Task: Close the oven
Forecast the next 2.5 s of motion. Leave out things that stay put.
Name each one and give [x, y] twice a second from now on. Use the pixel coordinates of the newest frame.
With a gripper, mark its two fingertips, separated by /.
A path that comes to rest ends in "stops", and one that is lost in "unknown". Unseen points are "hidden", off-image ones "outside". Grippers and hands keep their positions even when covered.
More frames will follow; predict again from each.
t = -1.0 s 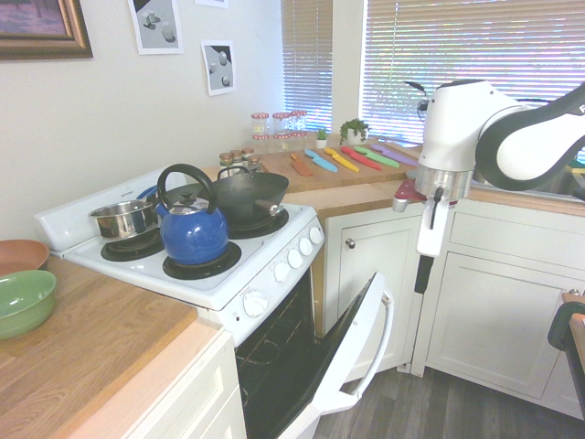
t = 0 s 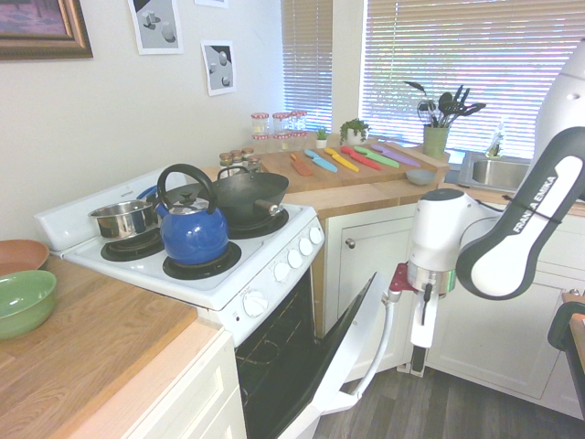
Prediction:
white oven door: [327, 369] [327, 369] [325, 369] [315, 369] [298, 369] [287, 367]
robot gripper: [417, 371]/[421, 357] [391, 365]/[401, 346] [366, 359]/[380, 336] [346, 357]/[359, 334] [317, 352]/[332, 330] [284, 342]/[300, 320]

